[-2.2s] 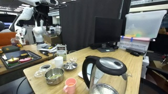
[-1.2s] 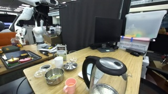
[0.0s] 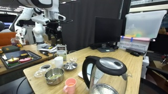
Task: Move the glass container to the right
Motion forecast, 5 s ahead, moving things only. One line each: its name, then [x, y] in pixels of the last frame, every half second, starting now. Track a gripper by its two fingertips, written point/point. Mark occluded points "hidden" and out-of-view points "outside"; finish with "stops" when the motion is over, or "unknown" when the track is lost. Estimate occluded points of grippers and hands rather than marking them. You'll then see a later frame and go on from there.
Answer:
gripper: [58, 43]/[51, 40] [58, 43]/[51, 40] [58, 43]/[51, 40] [65, 46]/[59, 43] [69, 47]/[63, 45] [69, 48]/[64, 45] [76, 49]/[71, 47] [78, 50]/[74, 48] [77, 54]/[73, 51] [78, 56]/[74, 54] [78, 57]/[75, 56]

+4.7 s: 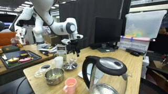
clear glass container: [73, 56] [73, 56] [75, 56] [76, 56] [79, 56] [83, 56] [85, 58] [83, 60] [80, 60] [80, 61] [81, 62]
gripper: [78, 57]/[74, 54] [78, 57]/[76, 56] [78, 56]/[77, 56] [78, 56]/[78, 56] [82, 57]/[82, 57] [86, 56]/[86, 56] [88, 58]/[88, 58] [86, 60]/[86, 60] [82, 61]/[82, 61] [84, 62]/[84, 61] [84, 63]/[84, 62]

